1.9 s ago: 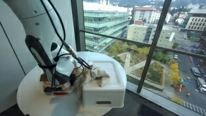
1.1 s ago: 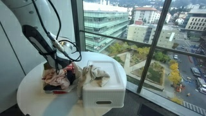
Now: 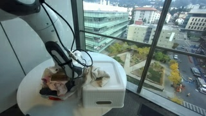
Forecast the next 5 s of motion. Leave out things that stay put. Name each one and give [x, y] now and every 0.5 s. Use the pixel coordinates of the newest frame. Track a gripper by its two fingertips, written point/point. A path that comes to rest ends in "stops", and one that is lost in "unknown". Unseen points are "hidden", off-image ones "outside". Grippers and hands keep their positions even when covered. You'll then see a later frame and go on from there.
white towel: [93, 78] [92, 80] [92, 80] [92, 80] [92, 80] [92, 80] [92, 80] [93, 79] [95, 78] [96, 75] [88, 68]
gripper: [66, 79]/[65, 79] [68, 78]/[62, 78] [72, 67]/[60, 67] [88, 66]/[76, 66] [98, 66]/[87, 67] [96, 70]/[85, 70] [94, 76]/[83, 74] [97, 81]/[86, 79] [97, 81]/[92, 80] [97, 74]/[96, 74] [86, 59]/[85, 59]

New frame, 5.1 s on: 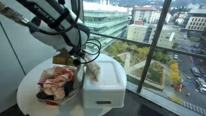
white towel: [87, 67] [71, 58] [59, 59] [47, 62] [39, 68] [49, 75] [53, 75] [56, 79] [56, 83] [56, 85] [59, 84]
gripper: [83, 58]/[82, 58] [66, 46]/[65, 46] [61, 41]/[60, 41] [48, 41]/[47, 41] [36, 50]/[35, 50] [45, 62]/[43, 62] [51, 59]/[49, 59] [55, 62]/[54, 62] [57, 75]/[56, 75] [58, 77]/[56, 77] [62, 80]/[61, 81]

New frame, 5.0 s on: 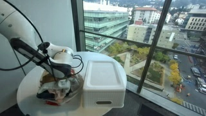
gripper: [62, 80]/[61, 81] [64, 80]/[61, 80] [65, 75]/[55, 75] [65, 77]/[52, 74] [54, 91]/[40, 87] [49, 106]/[35, 100] [63, 106]/[51, 102] [69, 102]/[59, 99] [67, 104]/[57, 100] [63, 105]/[54, 99] [63, 105]/[54, 100]

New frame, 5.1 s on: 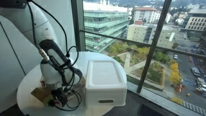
white towel: hidden hidden hidden hidden [65, 80] [67, 76] [68, 72] [69, 69] [68, 73] [67, 77] [66, 81]
white plastic bag with red target logo: [62, 89] [62, 89] [62, 89] [62, 88] [62, 86] [62, 82] [62, 79] [62, 79] [62, 83] [63, 88] [62, 92]
pink cloth: hidden hidden hidden hidden hidden hidden hidden hidden hidden [64, 85] [66, 90]
dark navy cloth: hidden hidden hidden [53, 98] [52, 94] [53, 86] [53, 79] [52, 73] [54, 82] [59, 95] [61, 103]
gripper: [63, 106]/[54, 100] [63, 106]/[57, 102] [63, 105]/[61, 103] [66, 103]/[66, 103] [59, 97]/[59, 97] [61, 87]/[61, 86] [67, 74]/[66, 74] [64, 72]/[64, 72] [63, 78]/[59, 76] [66, 80]/[56, 75] [68, 98]/[58, 91]

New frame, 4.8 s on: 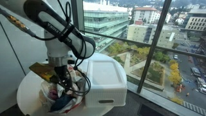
dark navy cloth: [61, 102] [61, 103] [61, 103] [61, 104] [61, 105] [62, 105] [64, 104] [63, 98] [59, 91] [57, 91] [56, 83]
gripper: [66, 91]/[56, 85] [73, 103]/[64, 95] [76, 112]/[67, 103] [76, 114]/[67, 105] [78, 113]/[69, 105] [79, 108]/[73, 106] [78, 106]/[78, 106] [79, 97]/[79, 97] [76, 85]/[75, 85] [71, 85]/[71, 85] [73, 75]/[73, 75]

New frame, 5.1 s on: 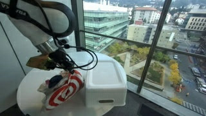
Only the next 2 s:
dark navy cloth: [55, 81] [52, 84] [48, 89] [54, 89] [54, 90]
gripper: [73, 74]/[73, 74] [63, 77]/[62, 77] [56, 86]/[55, 85] [67, 82]/[58, 82] [71, 68]/[59, 70]

